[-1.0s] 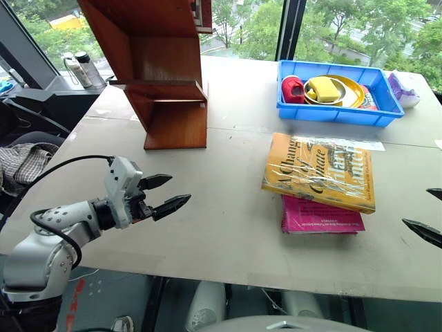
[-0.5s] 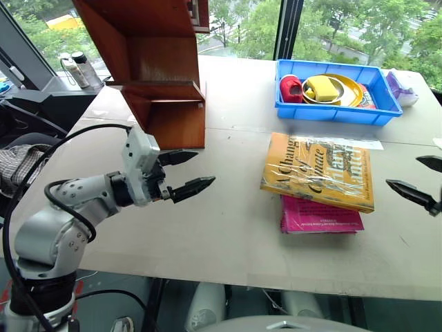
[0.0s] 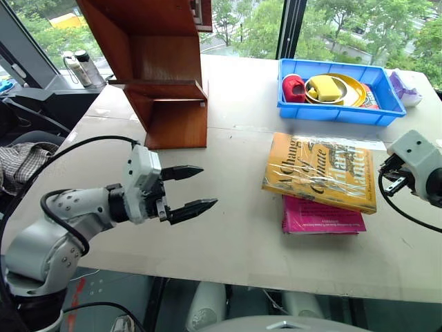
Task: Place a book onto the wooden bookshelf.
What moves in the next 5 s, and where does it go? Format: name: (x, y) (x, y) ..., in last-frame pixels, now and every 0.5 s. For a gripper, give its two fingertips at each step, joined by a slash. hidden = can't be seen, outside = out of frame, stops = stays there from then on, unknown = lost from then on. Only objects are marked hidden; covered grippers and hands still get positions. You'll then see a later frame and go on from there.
yellow paperback book: (320, 172) (308, 170) (293, 168) (270, 159) (264, 157) (264, 157) (264, 152) (259, 144) (267, 95) (258, 26) (193, 32)
pink paperback book: (320, 189) (310, 188) (298, 186) (273, 179) (267, 176) stops
left gripper: (204, 169)/(218, 200) (204, 175)/(219, 206) (204, 178)/(220, 208) (202, 181)/(219, 210) (206, 171)/(207, 181) (229, 156)/(226, 170) (237, 142)/(233, 157) (231, 131)/(229, 141) (248, 81)/(245, 89) (240, 12)/(244, 30) (194, 19)/(193, 35)
right gripper: (387, 159)/(378, 174) (361, 167)/(353, 185) (336, 172)/(330, 192) (310, 170)/(303, 190) (345, 165)/(332, 199) (369, 163)/(350, 204) (372, 159)/(351, 199) (372, 150)/(351, 186) (376, 143)/(355, 176) (374, 134)/(352, 163) (369, 130)/(347, 161)

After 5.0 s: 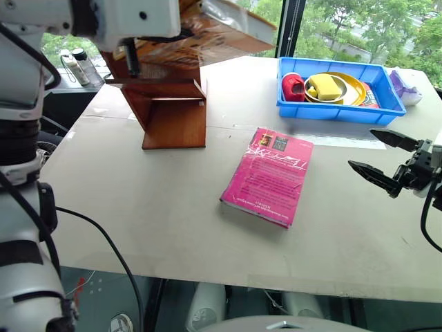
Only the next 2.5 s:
yellow paperback book: (195, 30) (162, 53) (154, 62) (152, 65) (151, 71) (151, 72)
left gripper: (195, 17)/(194, 33) (177, 43)/(177, 59) (173, 54)/(173, 69) (173, 58)/(173, 73) (174, 57)/(179, 88) (186, 63)/(203, 100)
right gripper: (369, 130)/(347, 161) (368, 123)/(345, 156) (378, 111)/(355, 143) (382, 88)/(361, 126) (381, 79)/(362, 119) (379, 84)/(361, 122)

